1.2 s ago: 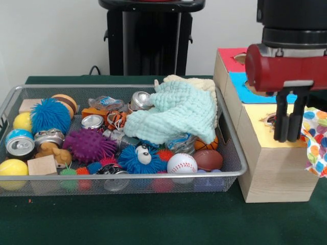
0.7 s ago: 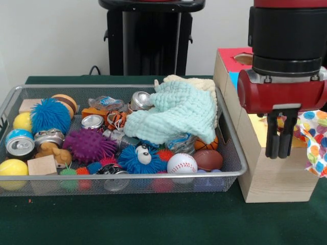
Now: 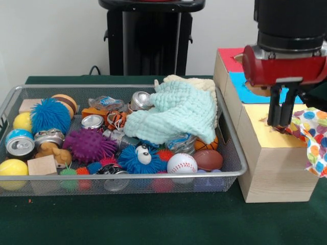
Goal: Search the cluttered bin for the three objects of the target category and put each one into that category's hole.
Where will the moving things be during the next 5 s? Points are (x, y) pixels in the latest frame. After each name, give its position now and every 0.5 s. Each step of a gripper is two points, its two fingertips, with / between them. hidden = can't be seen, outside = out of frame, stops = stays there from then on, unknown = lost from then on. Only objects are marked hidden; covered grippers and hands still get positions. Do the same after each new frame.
colorful polka-dot cloth: (313, 136) (313, 136) (313, 136) (312, 137) (309, 140) (309, 137) (307, 136) (304, 142) (300, 147) (287, 147) (281, 148)
black two-finger robot gripper: (273, 125)/(285, 126) (301, 100)/(312, 101) outside outside (307, 135)/(316, 136) (302, 131)/(310, 133) (305, 131)/(313, 133) (302, 137)/(311, 140) (284, 133)/(290, 137) (268, 132)/(275, 136) (265, 134)/(273, 136)

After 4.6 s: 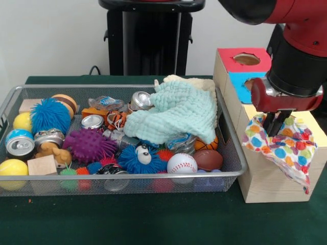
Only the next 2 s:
colorful polka-dot cloth: (284, 146) (280, 148) (277, 146) (277, 136) (278, 127)
black two-finger robot gripper: (265, 132)/(272, 136) (265, 134)/(273, 136) (265, 133)/(274, 134) (268, 125)/(277, 126) (271, 120)/(279, 121)

